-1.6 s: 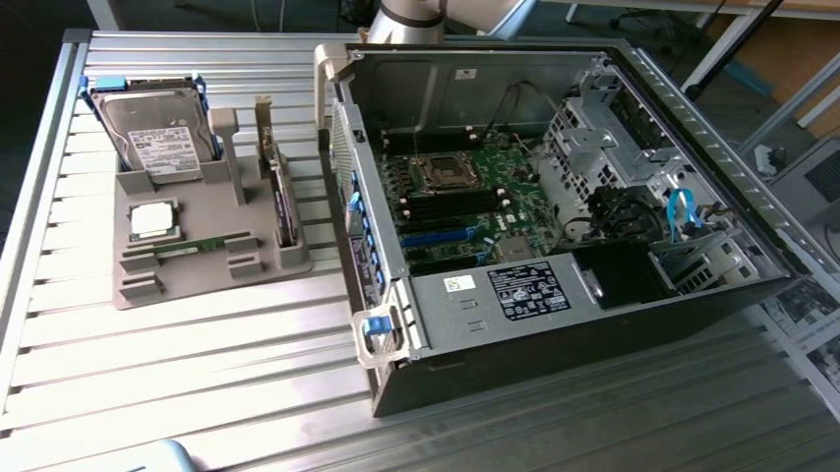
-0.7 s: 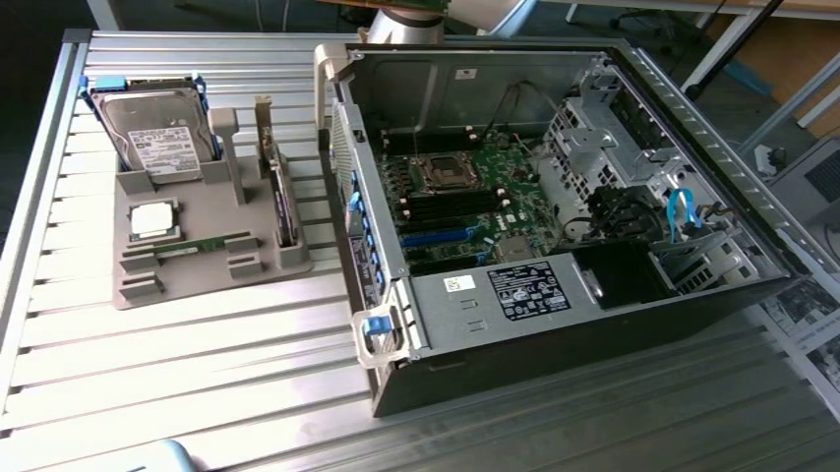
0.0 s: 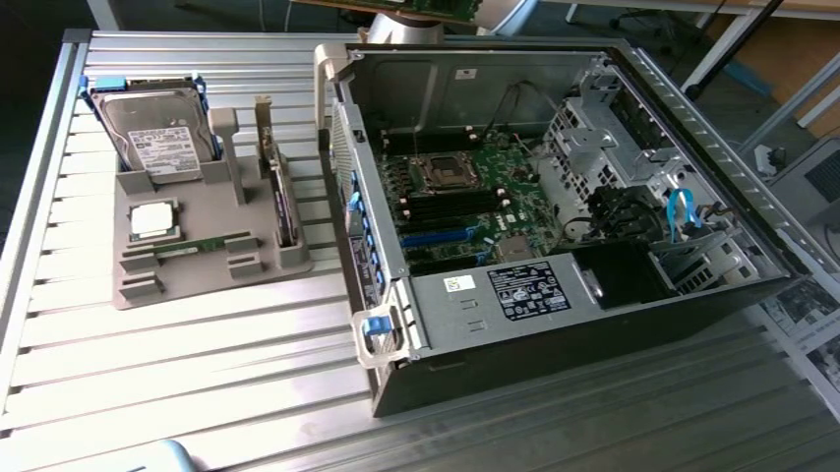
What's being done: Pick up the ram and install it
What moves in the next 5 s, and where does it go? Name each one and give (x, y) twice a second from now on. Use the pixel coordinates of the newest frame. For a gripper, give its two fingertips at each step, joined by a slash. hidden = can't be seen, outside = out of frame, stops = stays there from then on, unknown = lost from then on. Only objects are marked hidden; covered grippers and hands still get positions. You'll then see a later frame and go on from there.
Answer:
green RAM stick: (392, 0) (404, 1) (416, 2) (428, 5) (438, 8) (448, 12) (456, 16) (465, 20) (473, 22) (482, 25) (492, 27)
gripper: outside outside outside outside outside/(454, 1) (460, 3)/(462, 5) (468, 7)/(470, 9) (476, 10)/(478, 13) (487, 14)/(488, 16) (495, 16)/(497, 18) (502, 19)/(504, 21)

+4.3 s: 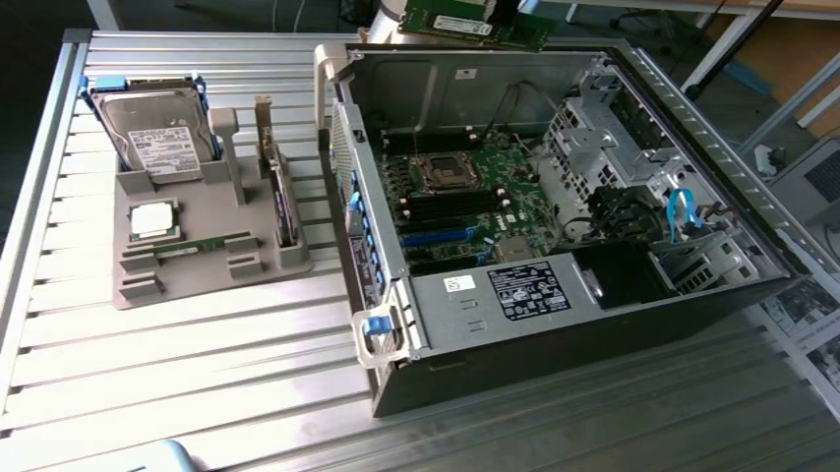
green RAM stick: (478, 24) (488, 26) (497, 29) (507, 32) (517, 34) (530, 37) (545, 39) (559, 42) (574, 44) (586, 46) (592, 46)
gripper: (492, 15)/(494, 17) (499, 18)/(501, 20) (508, 20)/(510, 22) (518, 24)/(520, 26) (530, 28)/(532, 30) (545, 31)/(547, 33) (561, 33)/(563, 35) (577, 35)/(579, 37) (593, 37)/(595, 39) (604, 38)/(606, 40) (612, 39)/(614, 41)

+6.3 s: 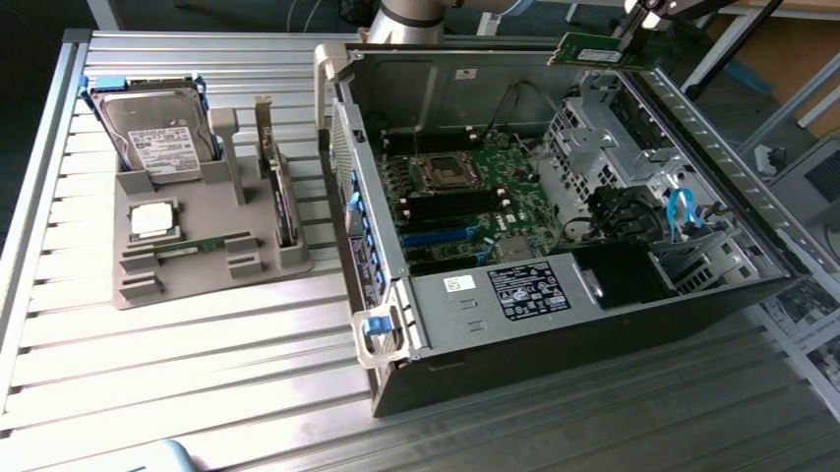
green RAM stick: (606, 51) (613, 53) (619, 55) (625, 57) (625, 60) (622, 66) (619, 72) (613, 80) (607, 88) (602, 97) (597, 103)
gripper: (624, 42)/(626, 44) (632, 44)/(634, 45) (639, 45)/(641, 47) (640, 45)/(642, 47) (639, 46)/(641, 48) (636, 51)/(638, 52) (632, 58)/(634, 60) (624, 69)/(626, 71) (619, 77)/(621, 79) (614, 86)/(616, 88) (609, 94)/(611, 96)

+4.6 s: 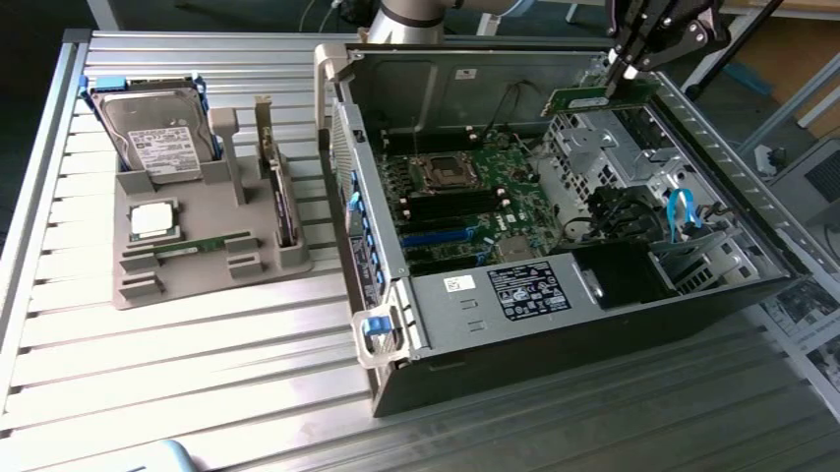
green RAM stick: (601, 98) (596, 104) (589, 108) (580, 112) (574, 116) (567, 121) (560, 125) (553, 130) (546, 134) (539, 137) (532, 142)
gripper: (612, 88)/(614, 90) (608, 95)/(610, 97) (599, 99)/(601, 101) (592, 103)/(593, 105) (584, 107)/(586, 109) (578, 112)/(580, 114) (571, 116)/(572, 118) (563, 120)/(565, 121) (557, 123)/(558, 125) (550, 127)/(551, 129) (542, 133)/(544, 135)

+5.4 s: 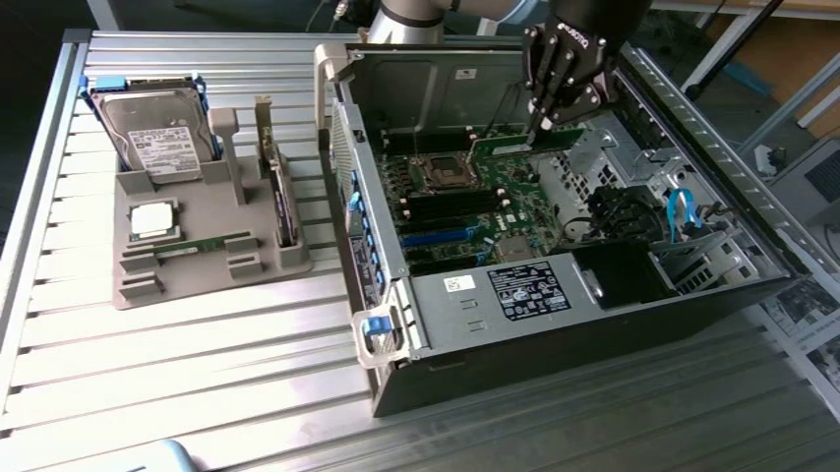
green RAM stick: (526, 146) (523, 150) (519, 155) (515, 163) (511, 171) (507, 178) (503, 182) (500, 183) (497, 182) (493, 183) (490, 184)
gripper: (536, 137)/(537, 139) (532, 141)/(533, 143) (529, 146)/(530, 148) (522, 162)/(524, 164) (520, 167)/(521, 168) (516, 172)/(517, 174) (512, 176)/(513, 178) (509, 178)/(510, 180) (506, 176)/(507, 177) (502, 177)/(503, 178) (498, 177)/(499, 179)

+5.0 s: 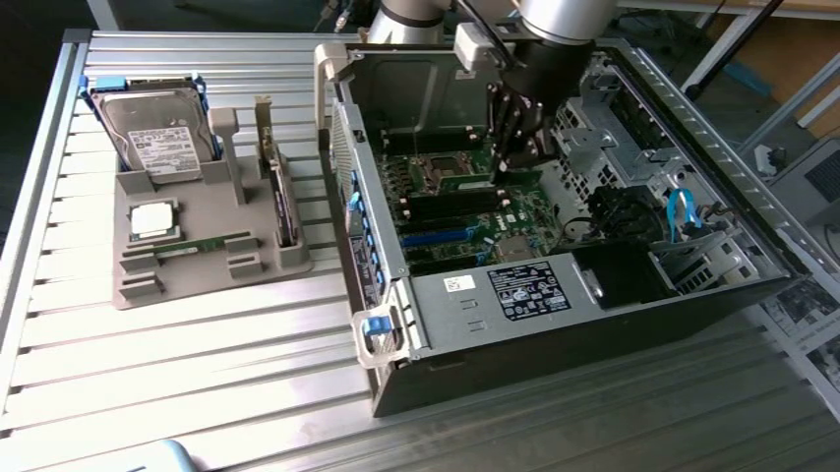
green RAM stick: (490, 184) (487, 183) (484, 182) (481, 181) (478, 182) (474, 183) (471, 184) (468, 187) (465, 189) stops
gripper: (498, 177)/(499, 179) (494, 175)/(496, 177) (491, 175)/(492, 177) (488, 175)/(489, 176) (485, 175)/(486, 177) (482, 176)/(482, 178) (478, 179)/(479, 181) (474, 182)/(475, 184) (471, 185)/(472, 186) (469, 187)/(469, 189) (467, 190)/(467, 192)

